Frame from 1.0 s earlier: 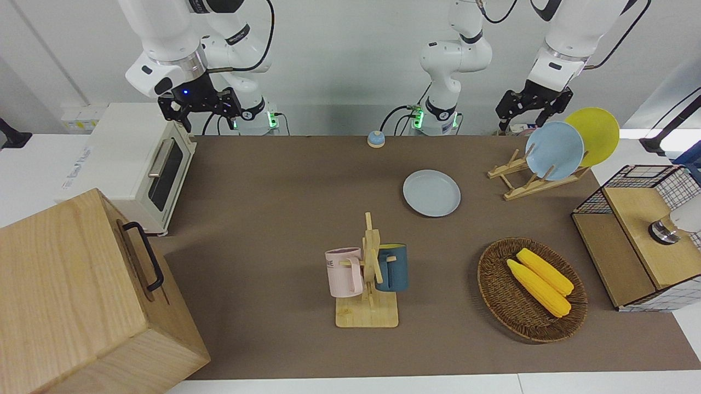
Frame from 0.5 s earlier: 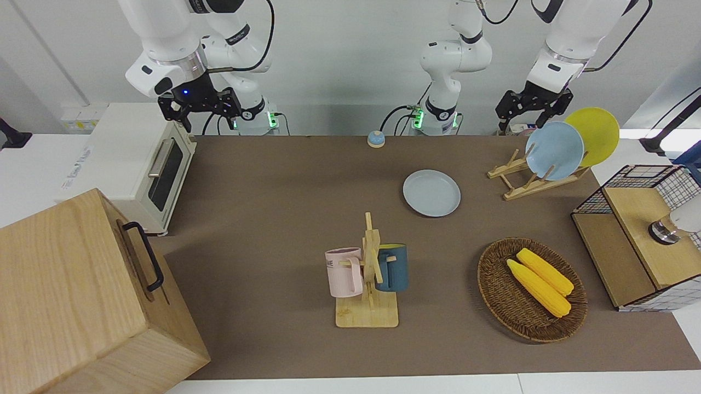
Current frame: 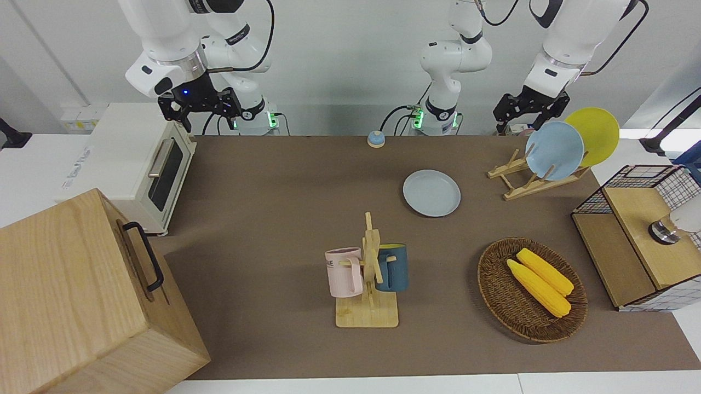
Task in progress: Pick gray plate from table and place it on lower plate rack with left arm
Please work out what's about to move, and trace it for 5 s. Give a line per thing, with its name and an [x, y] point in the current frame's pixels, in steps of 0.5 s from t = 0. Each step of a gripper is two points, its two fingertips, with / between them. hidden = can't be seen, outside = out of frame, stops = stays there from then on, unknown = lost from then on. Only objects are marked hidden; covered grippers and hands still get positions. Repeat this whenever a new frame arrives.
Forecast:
gray plate: [432, 193] [432, 193] [432, 193] [432, 193] [432, 193] [432, 193] [434, 194] [438, 196] [446, 196] [465, 186] [502, 168]
robot's left gripper: [494, 138]/[526, 136] [479, 164]/[508, 161] [460, 176]/[486, 172] [448, 181]/[473, 176] [447, 188]/[469, 182] [454, 188]/[457, 187] [455, 187]/[456, 187] [463, 188]/[464, 188] [473, 182]/[474, 182] [487, 173]/[488, 173] [527, 149]/[528, 148]

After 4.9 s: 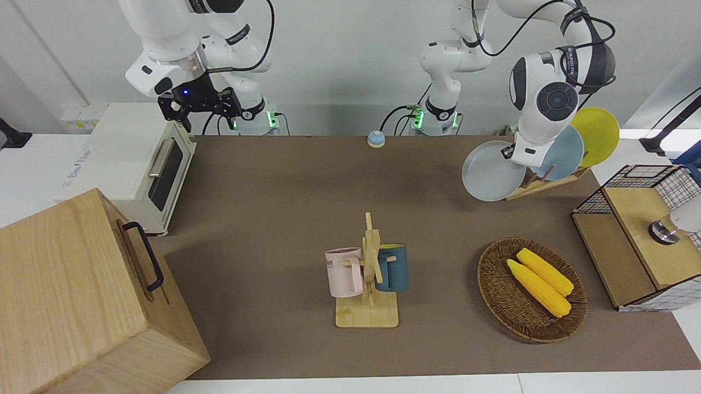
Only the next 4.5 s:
gray plate: [494, 171] [525, 160] [529, 162] [530, 165] [526, 165] stops
robot's left gripper: [517, 155]/[518, 154] [550, 139]/[551, 138] [558, 139]/[560, 138] [552, 145]/[553, 144] [544, 149]/[556, 141] [532, 155]/[560, 138] [511, 164]/[539, 148] [492, 164]/[522, 150] [502, 150]/[537, 141] [517, 133]/[553, 130]

